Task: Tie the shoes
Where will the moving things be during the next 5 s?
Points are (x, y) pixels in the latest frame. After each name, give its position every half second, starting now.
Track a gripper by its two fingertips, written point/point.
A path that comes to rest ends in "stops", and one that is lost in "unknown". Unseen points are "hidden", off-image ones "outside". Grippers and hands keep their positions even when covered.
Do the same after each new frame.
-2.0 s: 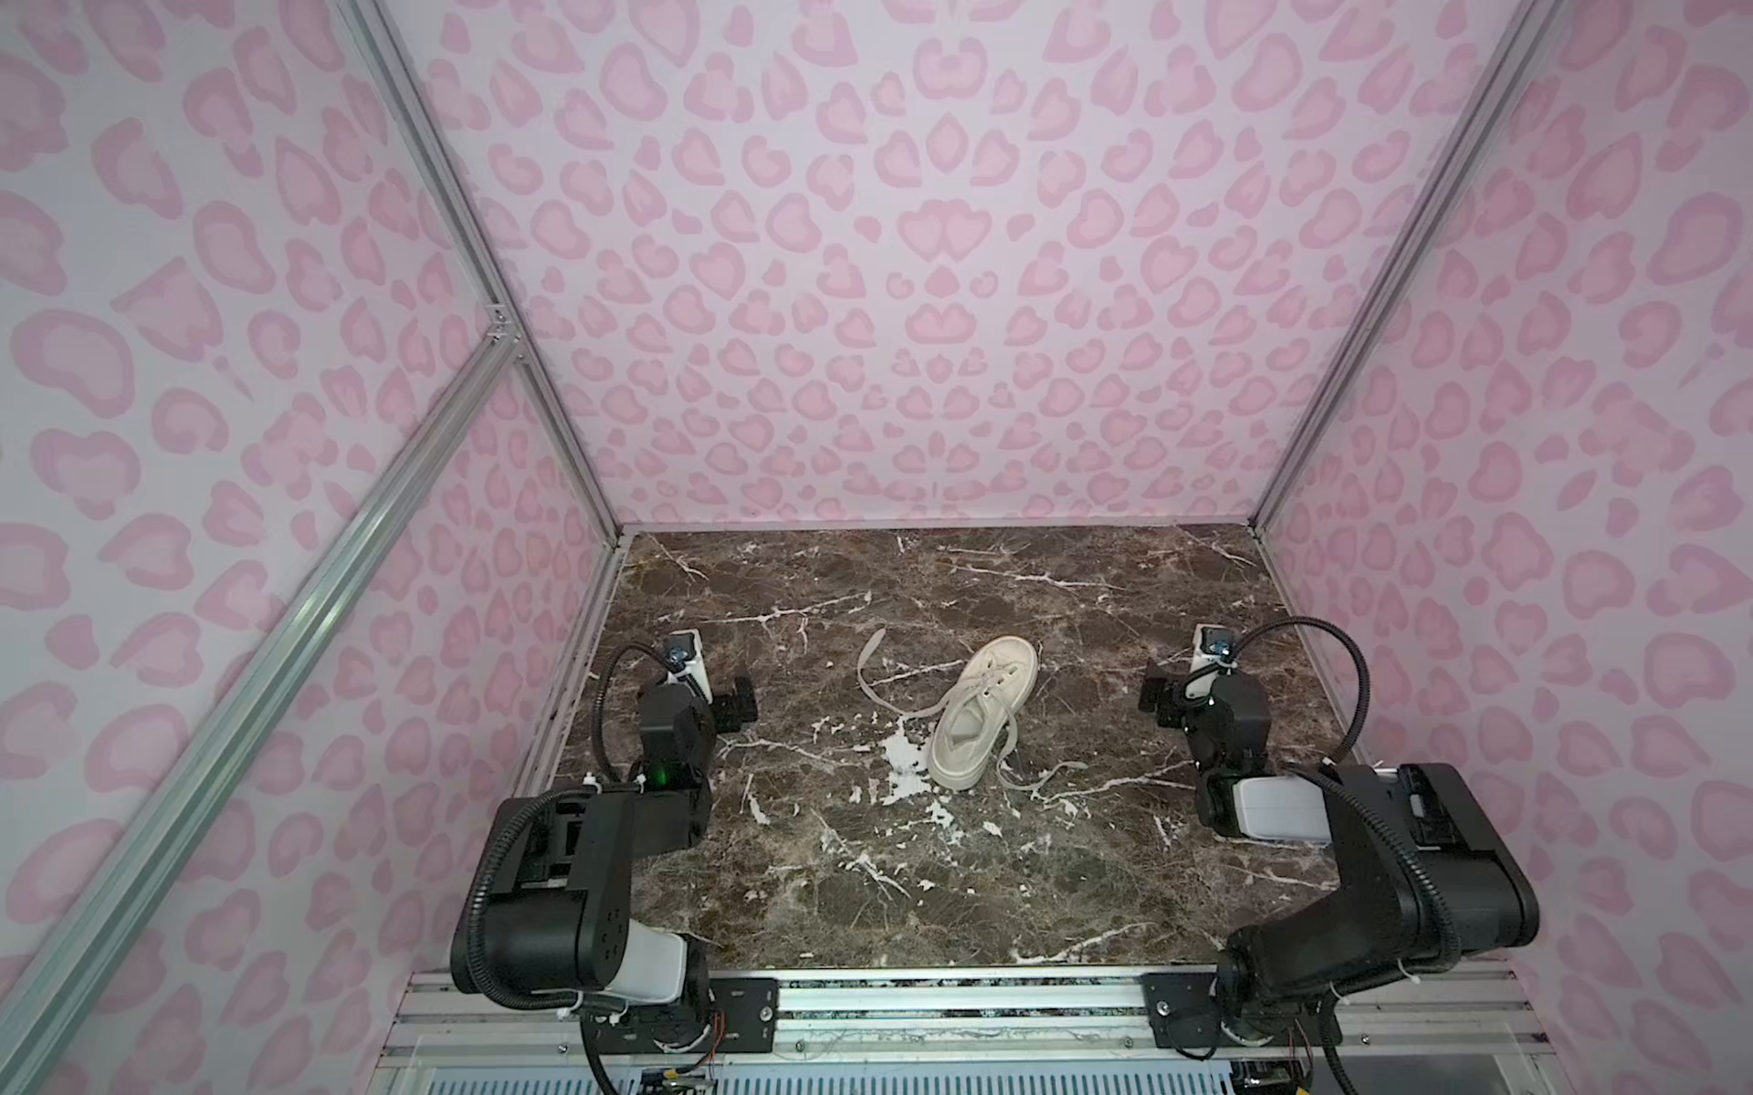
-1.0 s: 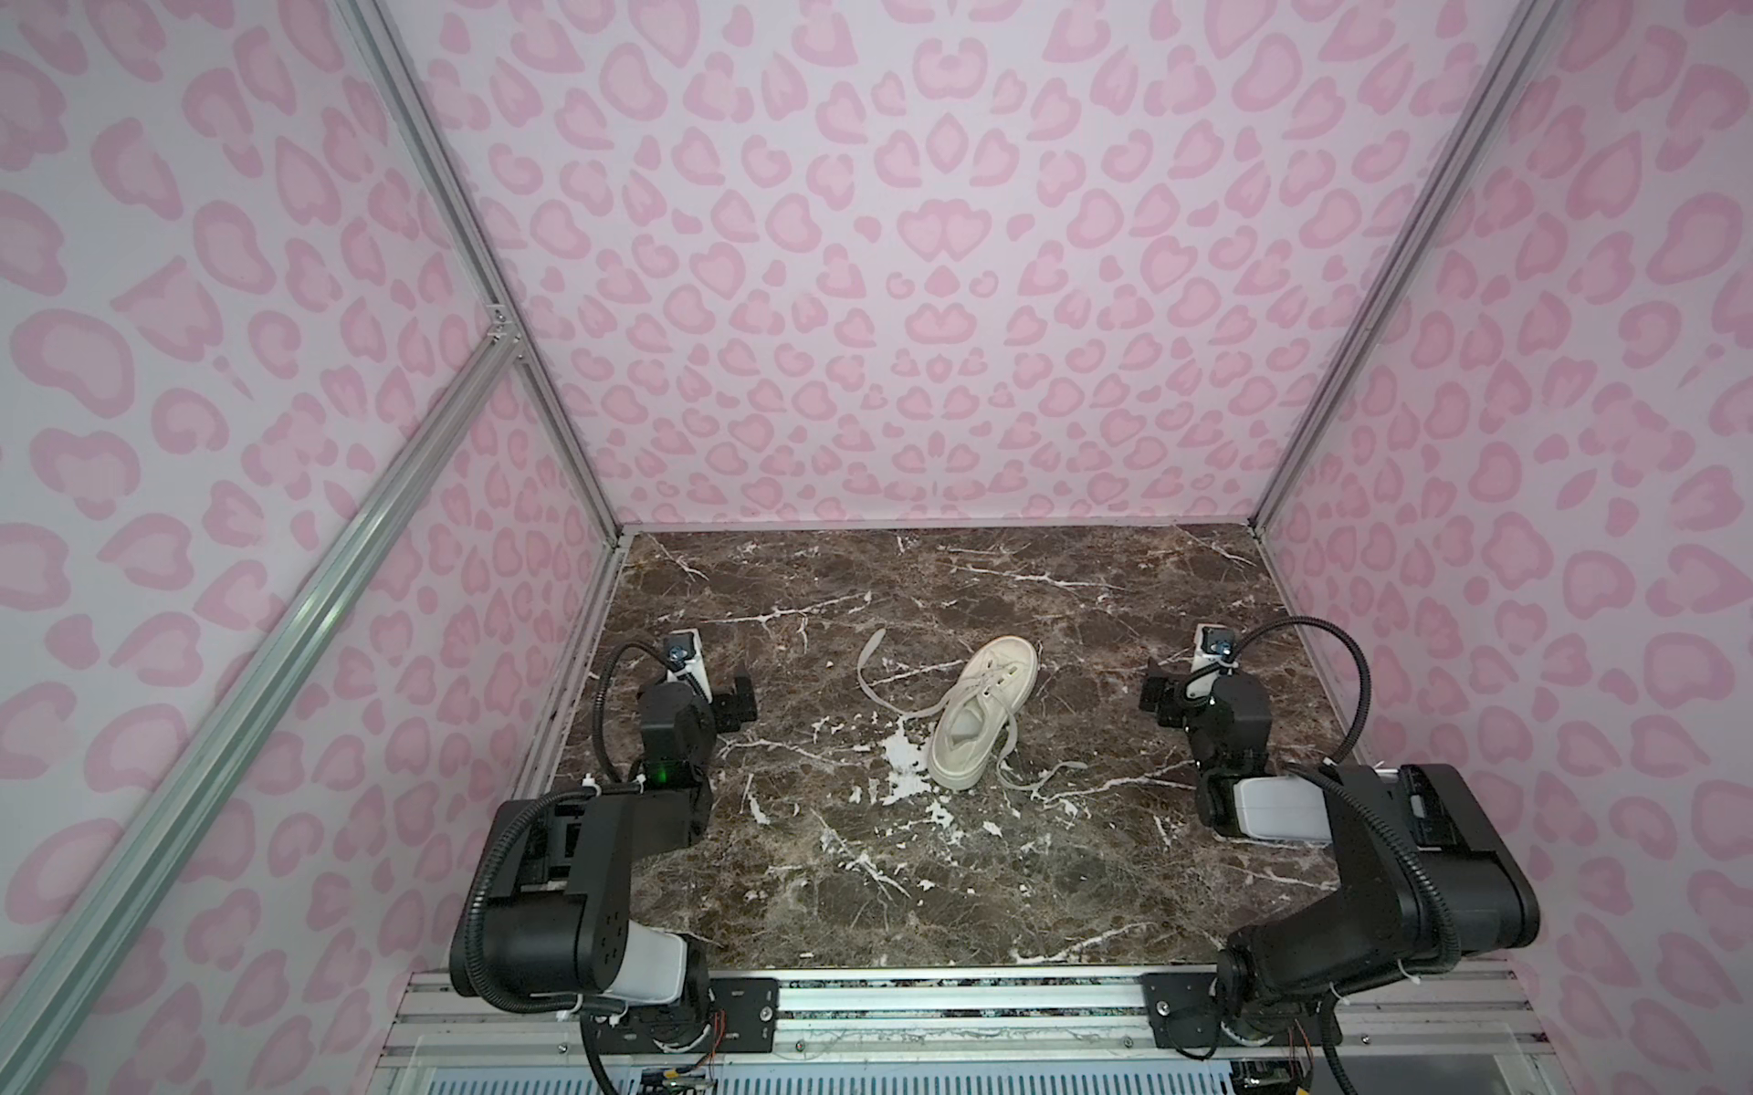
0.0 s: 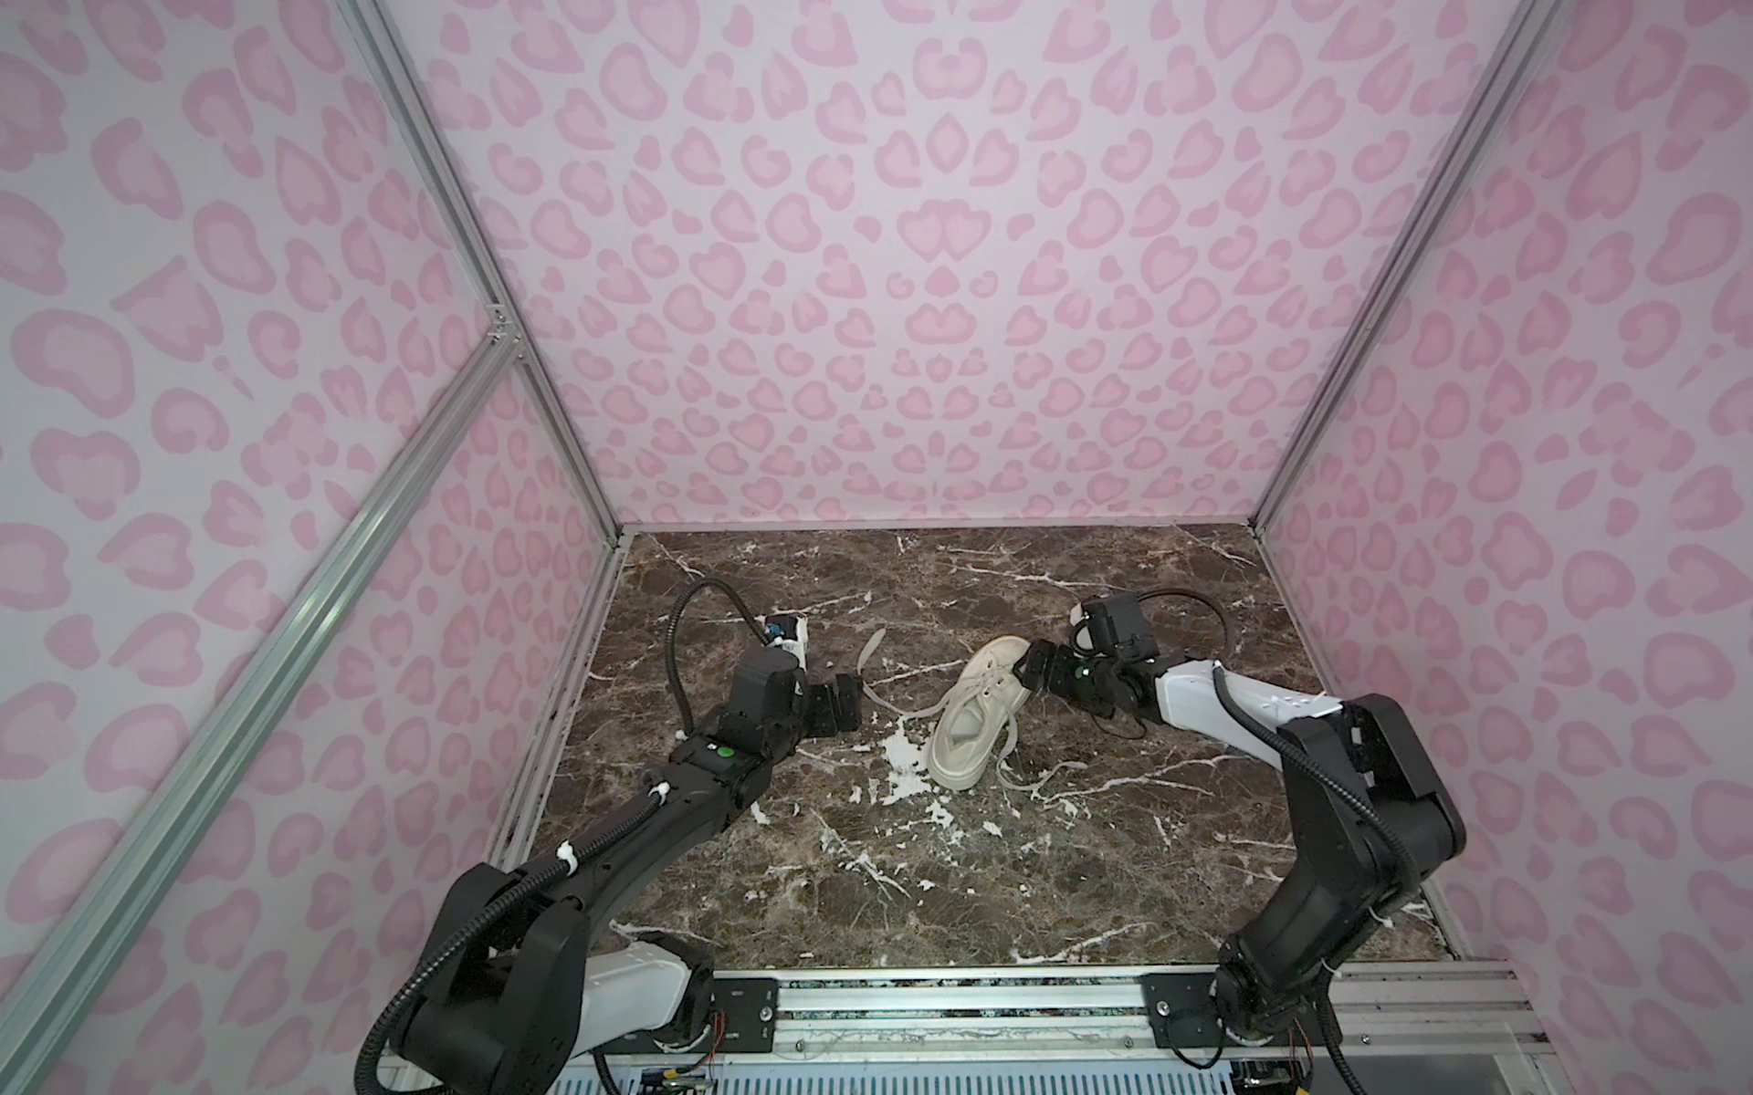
robot's left gripper: (796, 685)/(857, 681) (806, 701)/(865, 695) (805, 698)/(865, 690) (824, 698)/(880, 689) (829, 702)/(882, 694) (830, 704)/(878, 696) (813, 704)/(859, 691) (779, 720)/(825, 703) (784, 725)/(826, 710) (815, 705)/(852, 692) (839, 684)/(866, 677)
robot's right gripper: (1016, 670)/(1067, 690) (954, 649)/(997, 666) (996, 643)/(1042, 662) (1054, 756)/(1084, 773) (1050, 766)/(1063, 773) (1057, 753)/(1057, 753) (1023, 634)/(1023, 634) (900, 616)/(900, 616) (876, 643)/(876, 643) (885, 639)/(900, 640) (934, 625)/(953, 627)

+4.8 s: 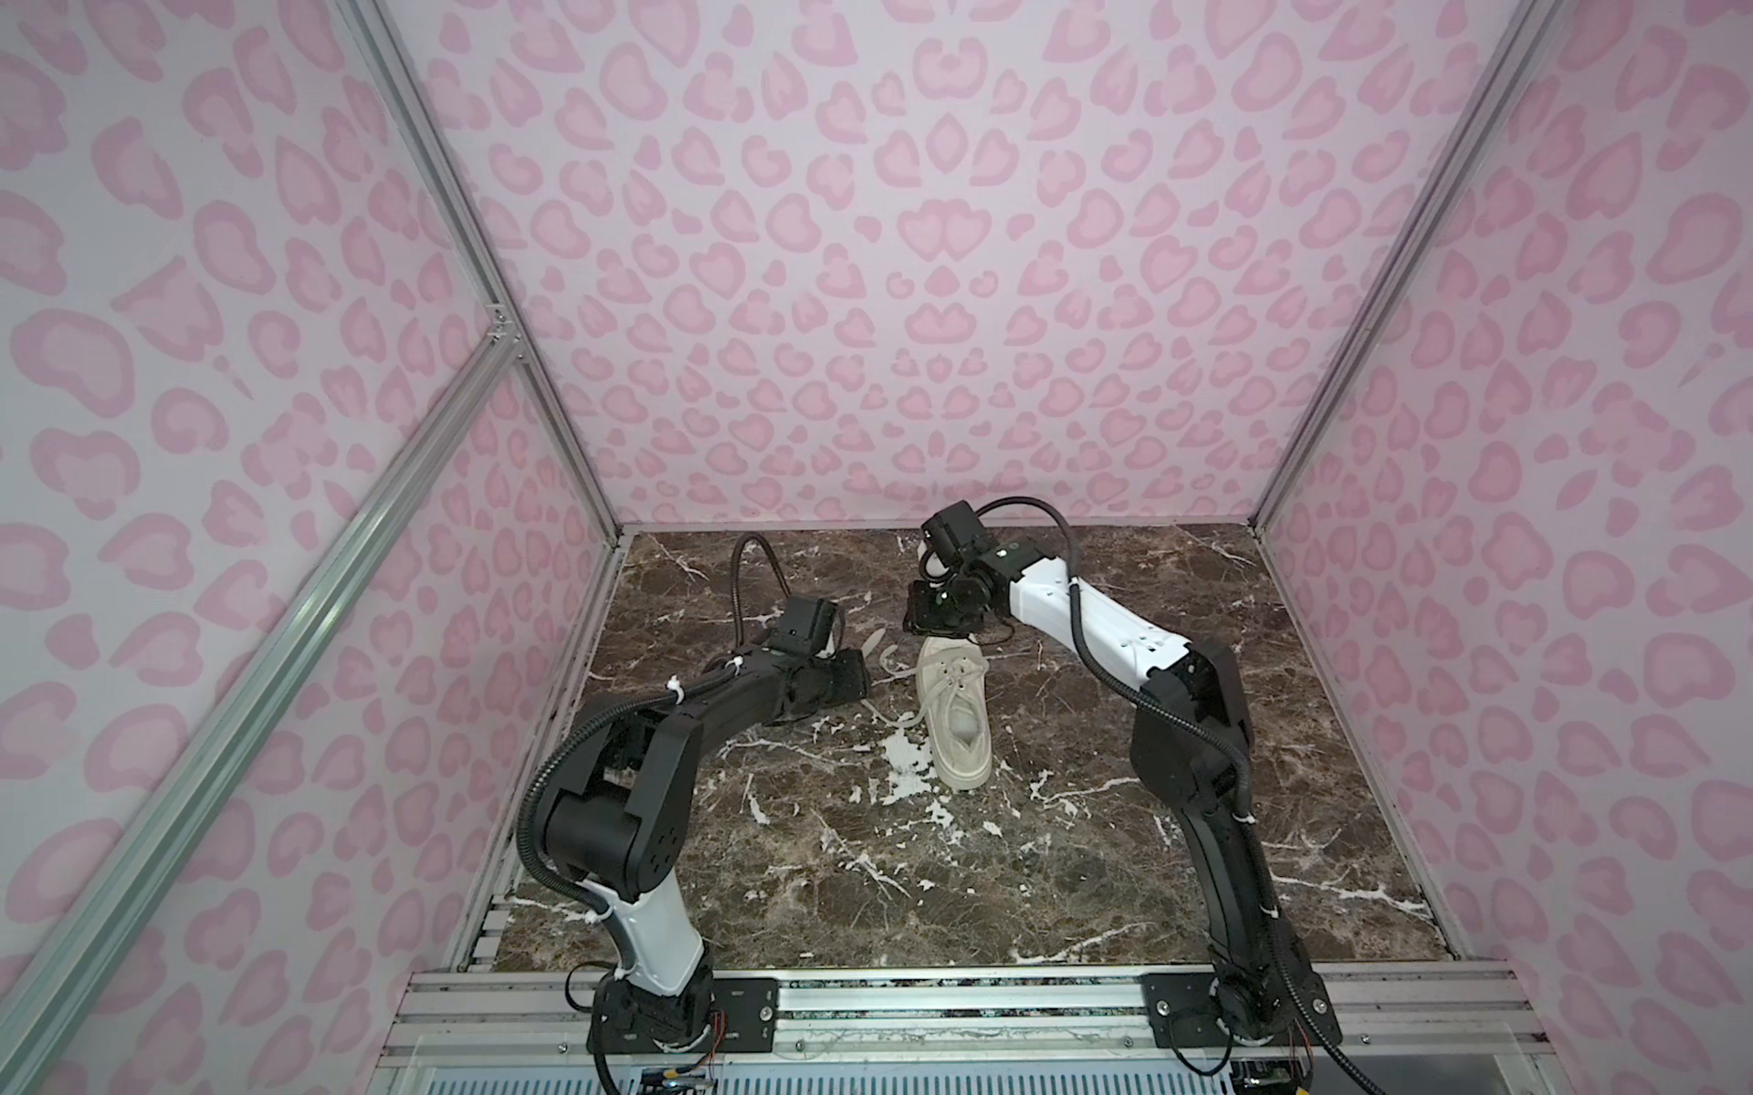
robot's left gripper: (834, 690)/(869, 680) (849, 686)/(866, 683) (855, 662)/(856, 662) (911, 583)/(912, 583) (1039, 589)/(1041, 590) (1078, 652)/(1079, 652) (1080, 668)/(1081, 669) (1043, 643)/(1066, 661) (974, 633)/(1001, 647) (943, 607)/(972, 621) (928, 638)/(957, 649)
robot's right gripper: (904, 627)/(923, 628) (985, 628)/(1003, 632) (1022, 641)/(1041, 646) (1055, 646)/(1073, 652) (1128, 663)/(1148, 673) (1137, 666)/(1158, 676) (1138, 670)/(1159, 680) (1133, 685)/(1156, 694) (1089, 684)/(1110, 686) (1075, 682)/(1095, 681) (1078, 689)/(1081, 688)

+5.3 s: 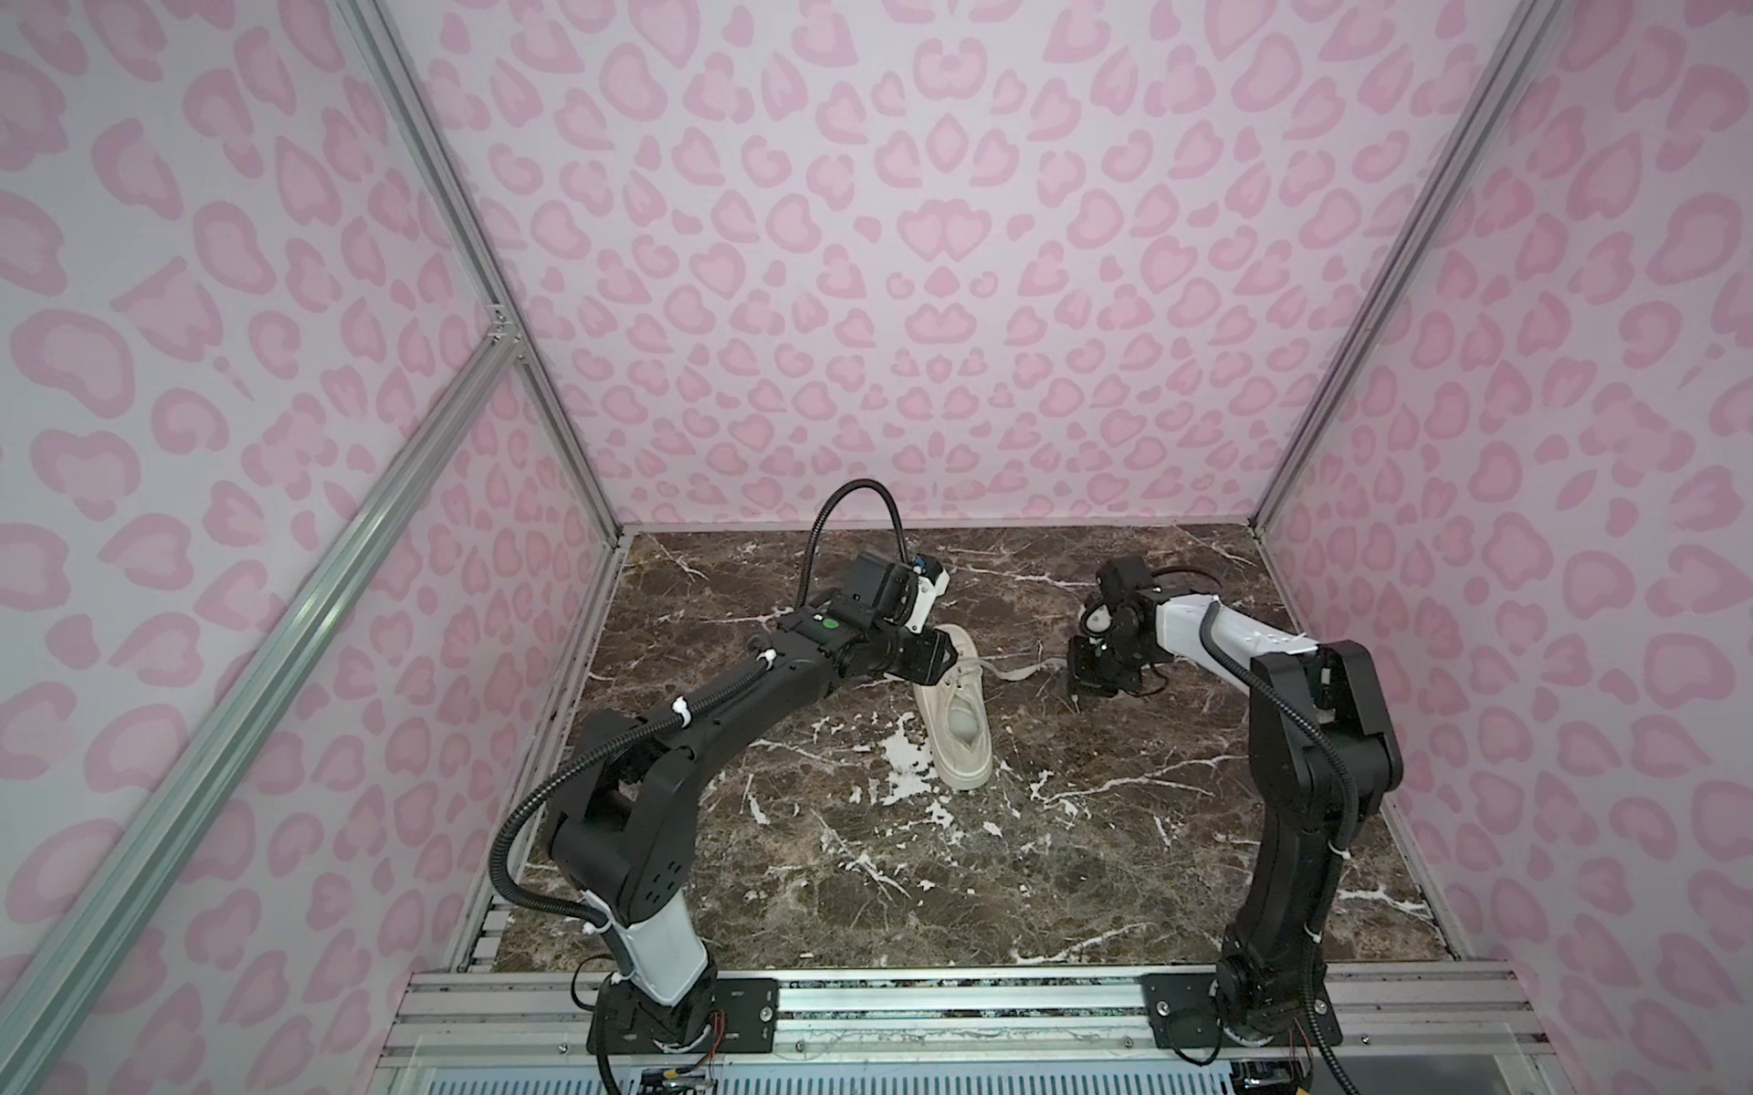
robot's left gripper: (931, 650)/(956, 658) (959, 661)/(981, 669) (971, 669)/(993, 676) (953, 654)/(976, 660) (954, 652)/(974, 657) (952, 661)/(972, 665) stops
robot's right gripper: (1069, 690)/(1071, 691) (1045, 616)/(1045, 616) (1046, 596)/(1046, 596) (1016, 629)/(1016, 629) (989, 649)/(989, 649) (983, 648)/(983, 648) (983, 645)/(983, 645) (979, 648)/(979, 648) (969, 645)/(969, 645) stops

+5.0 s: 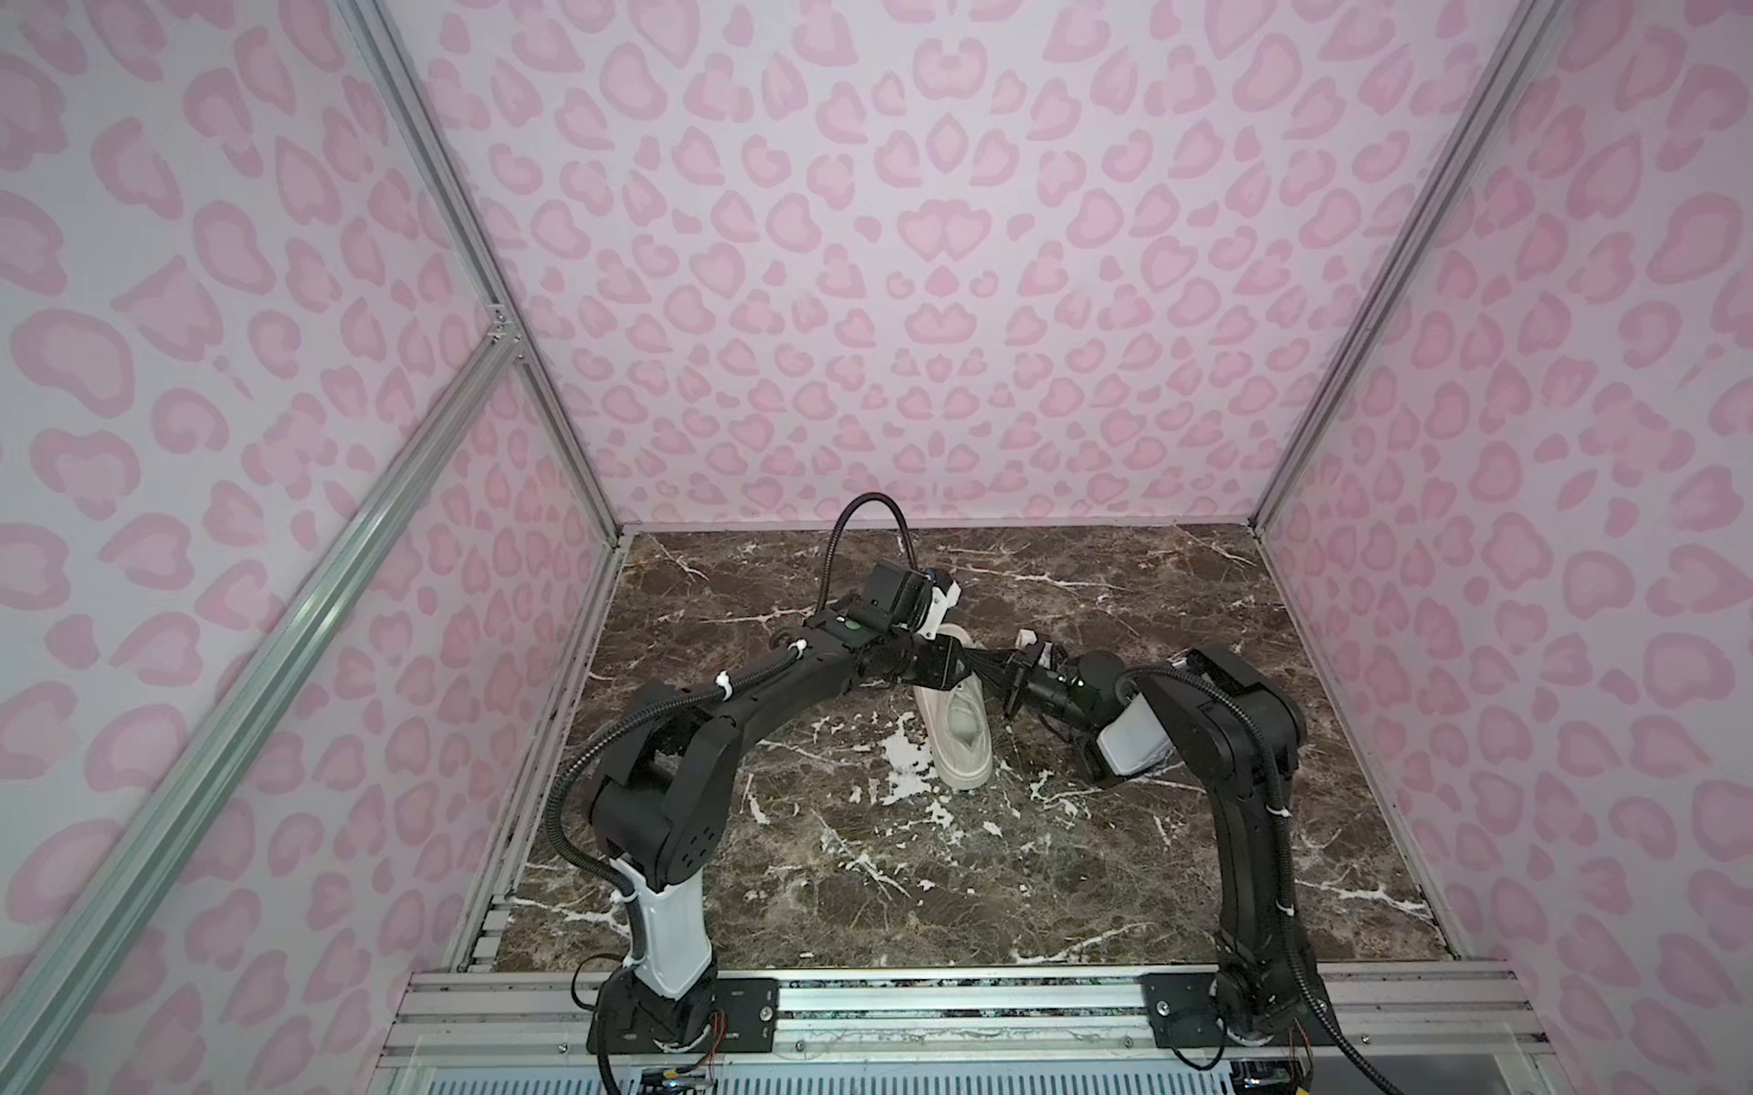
robot's left gripper: (952, 666)/(970, 669) (954, 673)/(963, 675) (952, 677)/(962, 679) (957, 678)/(957, 678) (948, 677)/(948, 677) (937, 682)/(938, 682) (960, 625)/(960, 625) (974, 605)/(975, 605) (976, 601)/(977, 601) (925, 597)/(943, 596) (888, 676)/(910, 674)
robot's right gripper: (962, 652)/(962, 652) (961, 656)/(961, 656) (959, 658)/(959, 658) (960, 656)/(958, 662) (994, 662)/(991, 672) (1010, 658)/(1008, 672) (1022, 627)/(1032, 636) (976, 662)/(996, 652) (959, 634)/(967, 630) stops

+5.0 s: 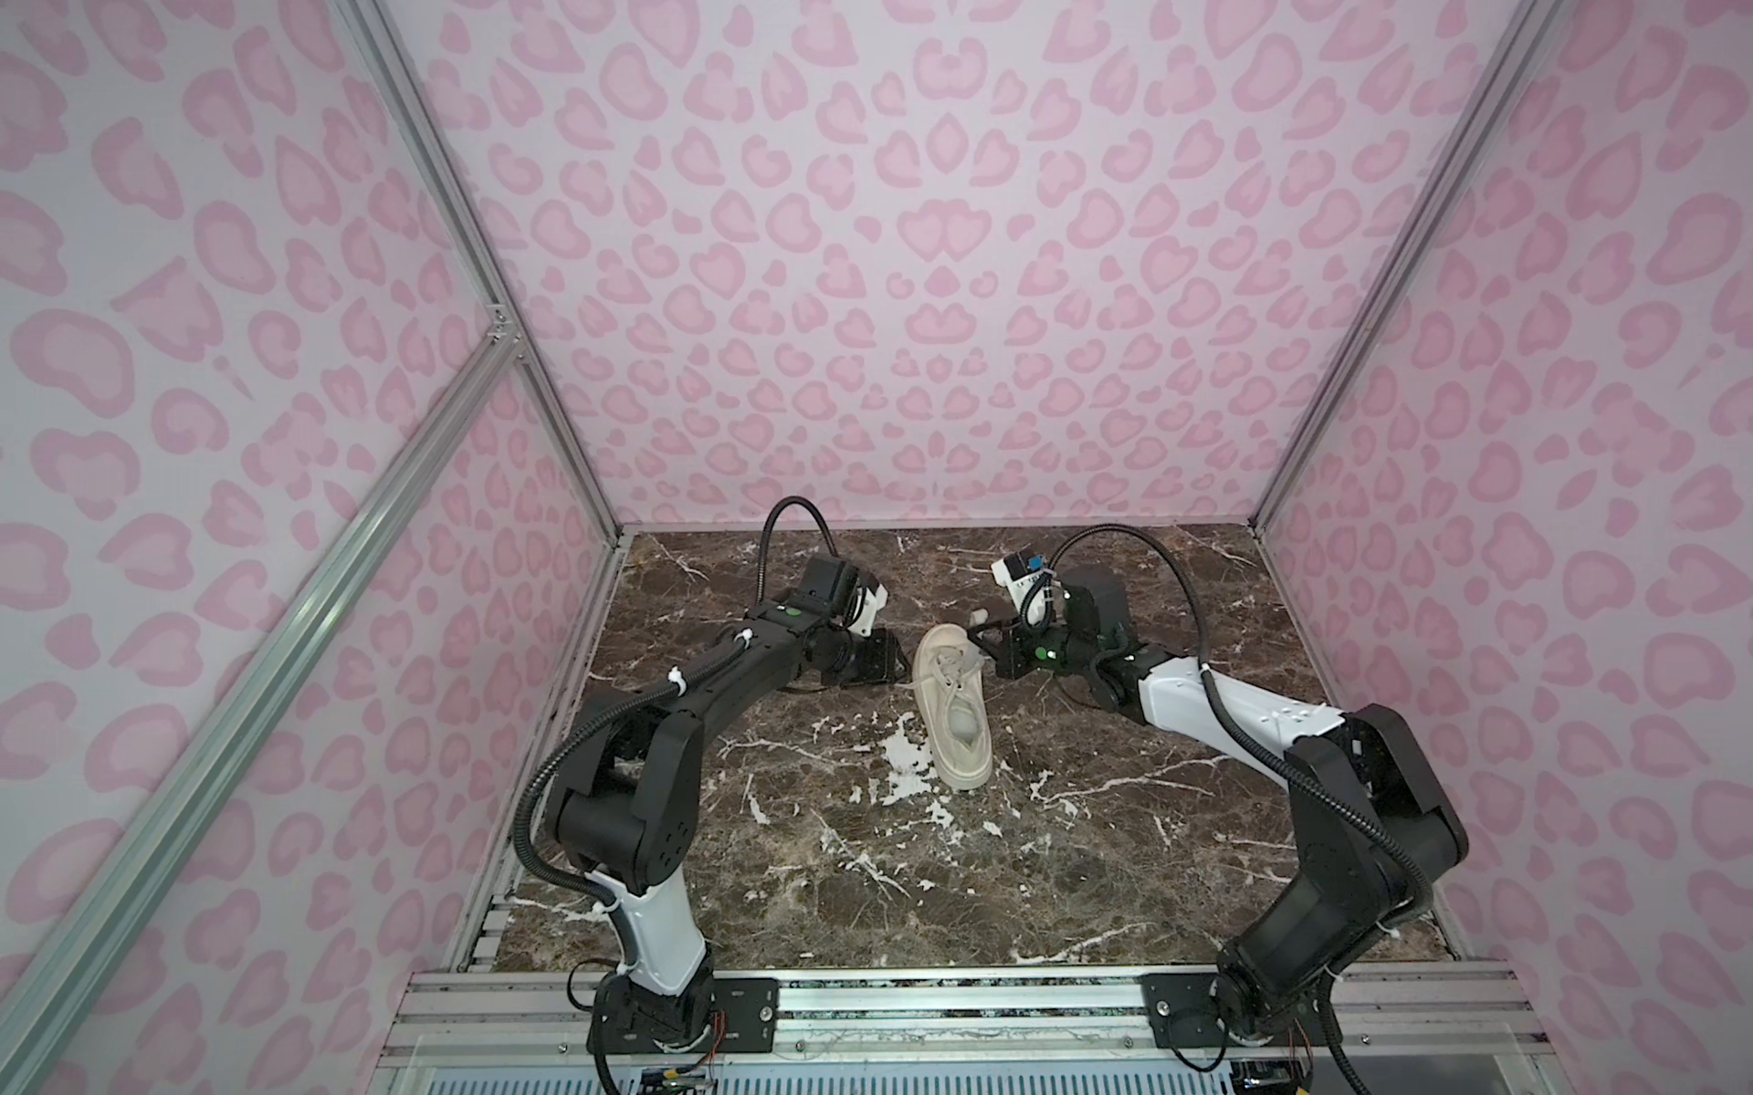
robot's left gripper: (887, 673)/(909, 670) (896, 678)/(917, 669) (898, 688)/(918, 675) (900, 696)/(919, 683) (914, 683)/(914, 683) (895, 685)/(913, 673) (906, 693)/(922, 675) (909, 695)/(916, 686) (910, 677)/(910, 677) (877, 666)/(877, 666) (856, 659)/(856, 659)
robot's right gripper: (968, 633)/(968, 633) (969, 634)/(969, 634) (969, 632)/(969, 632) (967, 634)/(967, 634) (966, 635)/(966, 635) (969, 636)/(969, 636) (969, 637)/(969, 637) (969, 637)/(969, 637) (975, 643)/(975, 643) (1012, 646)/(1012, 646) (1080, 649)/(1080, 649)

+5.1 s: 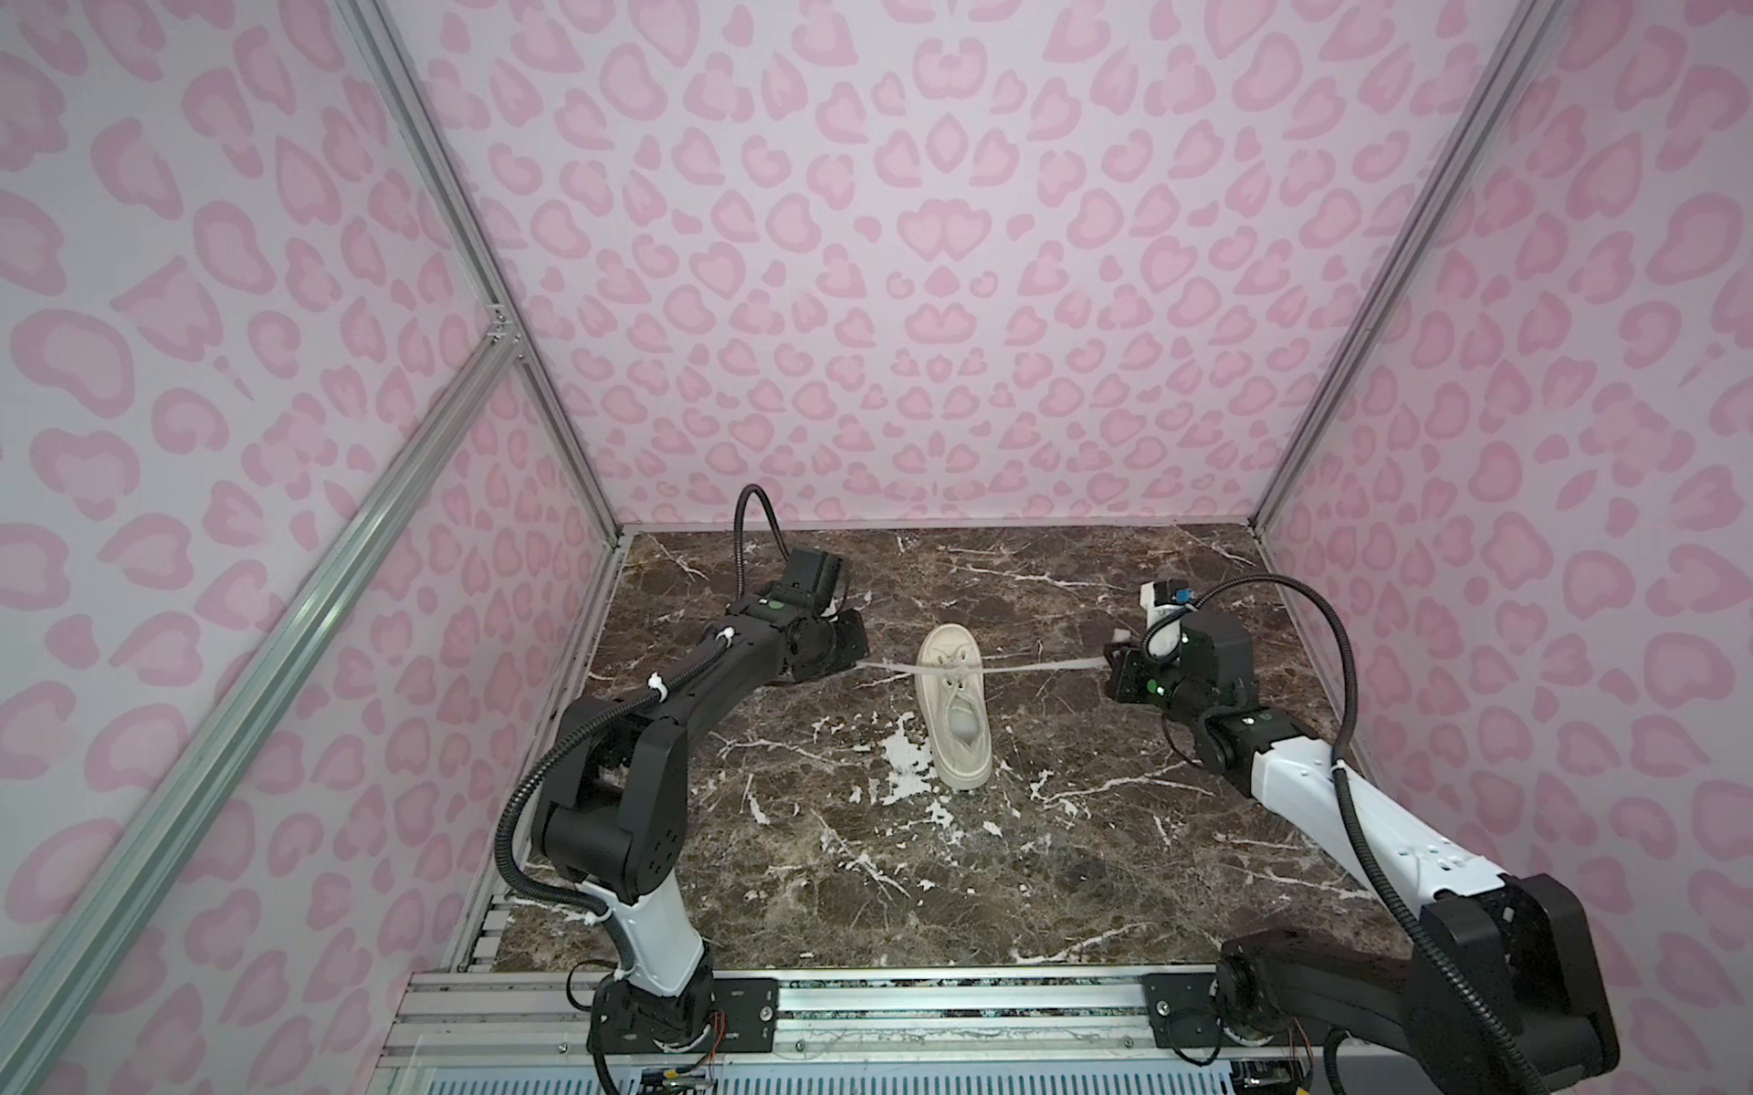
robot's left gripper: (854, 654)/(854, 654) (832, 658)/(832, 658) (807, 662)/(807, 662) (805, 668)/(805, 668) (806, 654)/(806, 654) (819, 622)/(819, 622) (834, 596)/(834, 596) (838, 627)/(838, 627) (851, 646)/(851, 646) (851, 650)/(851, 650) (851, 677)/(851, 677)
robot's right gripper: (1108, 649)/(1108, 649) (1148, 682)/(1148, 682) (1159, 704)/(1159, 704) (1163, 714)/(1163, 714) (1167, 713)/(1167, 713) (1171, 722)/(1171, 722) (1180, 706)/(1180, 706) (1178, 710)/(1178, 710) (1120, 667)/(1120, 667) (1029, 635)/(1029, 635) (965, 624)/(965, 624)

